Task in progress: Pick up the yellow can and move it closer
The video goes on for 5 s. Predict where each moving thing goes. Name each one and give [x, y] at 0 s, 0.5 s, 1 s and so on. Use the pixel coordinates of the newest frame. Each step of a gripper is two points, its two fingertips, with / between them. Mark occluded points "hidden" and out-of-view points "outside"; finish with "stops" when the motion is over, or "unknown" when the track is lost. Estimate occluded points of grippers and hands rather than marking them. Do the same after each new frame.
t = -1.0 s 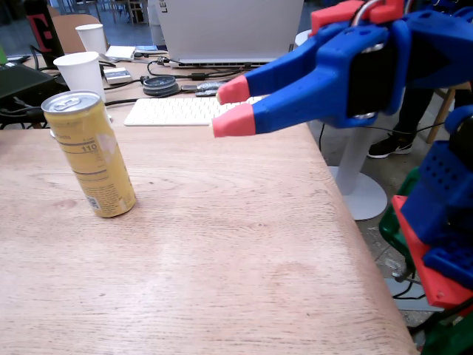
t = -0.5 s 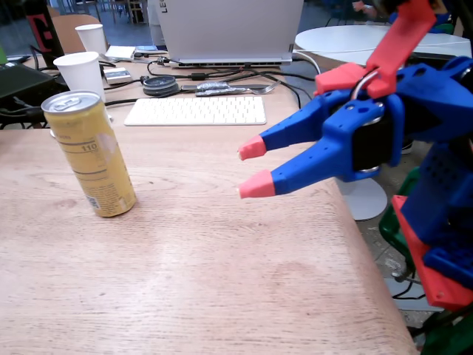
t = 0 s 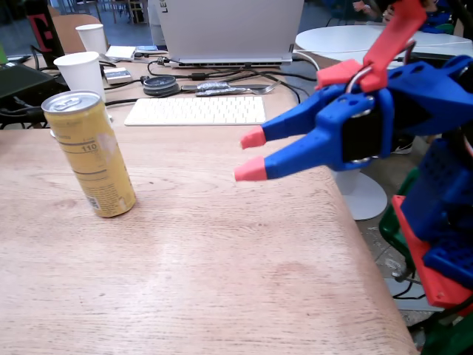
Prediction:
yellow can: [93, 156] [93, 156] [93, 156] [93, 156] [93, 156] [93, 156] [93, 156] [93, 156] [91, 155] [87, 152] [84, 149]
gripper: [238, 166]/[240, 159] [239, 145]/[247, 141] [194, 123]/[205, 121] [151, 164]/[163, 158] [139, 150]/[168, 137] [165, 130]/[193, 124] [119, 125]/[152, 120] [74, 136]/[112, 127] [56, 133]/[97, 125] [56, 144]/[88, 136] [53, 141]/[74, 136]

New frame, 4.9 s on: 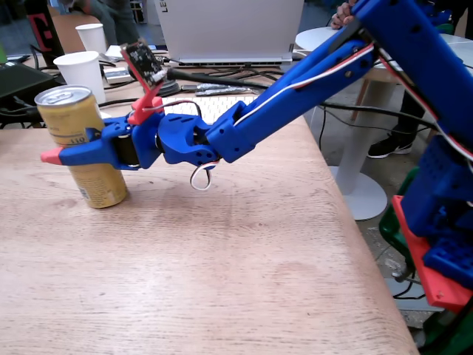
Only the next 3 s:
yellow can: [84, 149] [84, 149] [94, 98] [201, 120] [260, 150] [271, 164] [271, 164]
gripper: [53, 141]/[75, 135] [50, 143]/[71, 137] [58, 89]/[84, 89] [198, 101]/[208, 98] [233, 148]/[240, 142] [241, 160]/[248, 152] [241, 160]/[248, 152]

